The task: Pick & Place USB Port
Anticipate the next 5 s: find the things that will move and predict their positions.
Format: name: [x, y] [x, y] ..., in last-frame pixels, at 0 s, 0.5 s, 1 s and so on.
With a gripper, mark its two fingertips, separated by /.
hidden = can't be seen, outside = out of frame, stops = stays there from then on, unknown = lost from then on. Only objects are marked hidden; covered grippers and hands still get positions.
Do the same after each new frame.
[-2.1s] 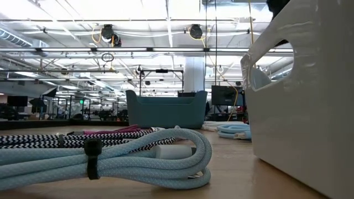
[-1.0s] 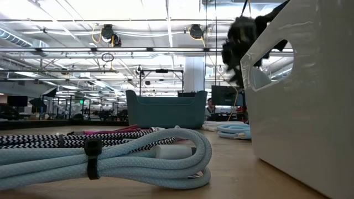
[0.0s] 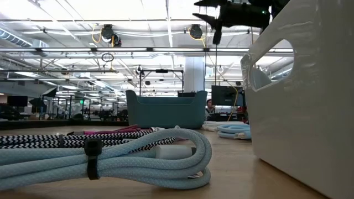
white coiled cable: [223, 126] [223, 126] [223, 126] [223, 126] [223, 126] [223, 126] [221, 126] [222, 126] [218, 109] [195, 57] [174, 63]
light blue coiled cable: [239, 132] [239, 132] [239, 132] [239, 132] [239, 132] [239, 132] [239, 132] [246, 132] [255, 133] stops
robot's left gripper: outside [143, 6]/outside [138, 11]/[143, 6] [138, 10]/[144, 5] [134, 9]/[139, 5] [136, 10]/[141, 5] [135, 10]/[141, 5] [136, 9]/[141, 4] [136, 9]/[142, 4] [139, 12]/[145, 8] [137, 14]/[142, 10]
robot's right gripper: [193, 7]/[192, 15] [205, 49]/[208, 55] [231, 84]/[238, 86] [225, 104]/[237, 103] [237, 112]/[250, 110] [239, 127]/[254, 125] [235, 126]/[245, 126] [239, 126]/[241, 126] [235, 119]/[236, 119] [213, 69]/[214, 70] [185, 69]/[186, 69]

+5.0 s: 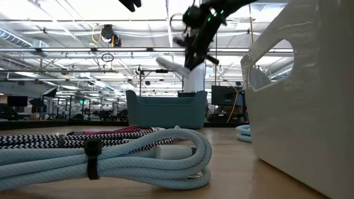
white coiled cable: [173, 66] [178, 97] [180, 98] [179, 103] [179, 106] [179, 106] [179, 107] [180, 110] hidden hidden hidden
robot's left gripper: [136, 14]/[141, 10] [127, 14]/[132, 11] [127, 14]/[132, 11] [127, 14]/[132, 11] [133, 12]/[138, 8] [130, 11]/[135, 6] [118, 12]/[123, 9] [118, 12]/[123, 9] [117, 10]/[122, 7] [120, 13]/[126, 10] [116, 52]/[124, 48]
robot's right gripper: [185, 72]/[186, 73] [191, 97]/[192, 97] [196, 99]/[197, 99] [186, 91]/[193, 92] [179, 56]/[187, 60] [176, 92]/[176, 92] [172, 106]/[172, 106] [175, 109]/[175, 109] [178, 115]/[178, 115] [172, 67]/[172, 67] outside

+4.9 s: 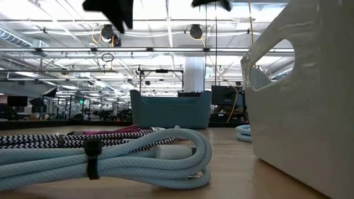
pink coiled cable: [110, 132] [110, 132] [110, 132] hidden hidden hidden [270, 1] [271, 12] [274, 7] hidden hidden
robot's left gripper: [124, 35]/[131, 31] [103, 84]/[116, 78] [95, 136]/[120, 133] [120, 108]/[121, 108] outside outside outside outside outside [303, 17]/outside outside
robot's right gripper: [192, 8]/[192, 8] outside outside/[280, 0] outside outside outside outside outside outside outside outside

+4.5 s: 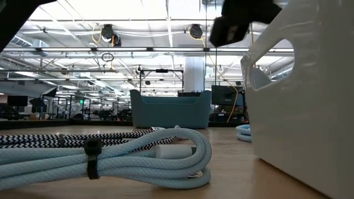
red and white braided cable: [163, 133] [163, 133] [163, 133] [163, 133] [163, 133] [161, 133] [161, 132] [197, 88] hidden [289, 6] [287, 44]
robot's left gripper: [303, 17]/outside outside [144, 58]/[155, 55] [160, 109]/[172, 107] [168, 113]/[182, 109] [159, 136]/[174, 135] [164, 132]/[179, 130] [176, 122]/[178, 122] outside outside [319, 11]/[321, 10]
robot's right gripper: outside outside [300, 4]/[299, 18] outside/[295, 12] outside/[294, 12] outside/[294, 12] [302, 27]/[302, 39] [300, 28]/[301, 39] [294, 13]/[294, 26] [282, 21]/[283, 33] [284, 24]/[285, 35]

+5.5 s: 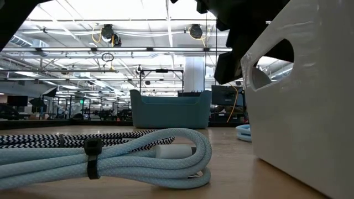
pale blue bundled cable: hidden hidden hidden hidden hidden hidden hidden hidden hidden [204, 57] [182, 86]
robot's left gripper: [332, 49]/[341, 38] [308, 54]/[335, 21] outside outside outside outside outside outside outside [137, 6]/[146, 1] outside
robot's right gripper: [286, 27]/[287, 38] [291, 35]/[292, 45] [288, 56]/[287, 64] [290, 110]/[293, 110] [269, 103]/[279, 104] [283, 120]/[298, 121] [271, 126]/[286, 128] [274, 133]/[278, 133] [250, 92]/[252, 93] [188, 48]/[189, 49] [167, 77]/[169, 78]

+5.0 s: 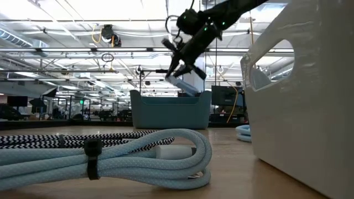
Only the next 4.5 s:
pale blue bundled cable: [182, 86] [184, 98] [181, 100] [177, 103] [174, 105] [174, 105] [174, 106] [173, 107] stops
robot's right gripper: [167, 77]/[169, 78] [170, 93]/[173, 94] [166, 88]/[172, 92] [162, 55]/[166, 61] [178, 46]/[180, 48] [166, 89]/[166, 89] [167, 105]/[167, 105] [171, 99]/[171, 99] [174, 103]/[174, 103] [175, 107]/[175, 107]

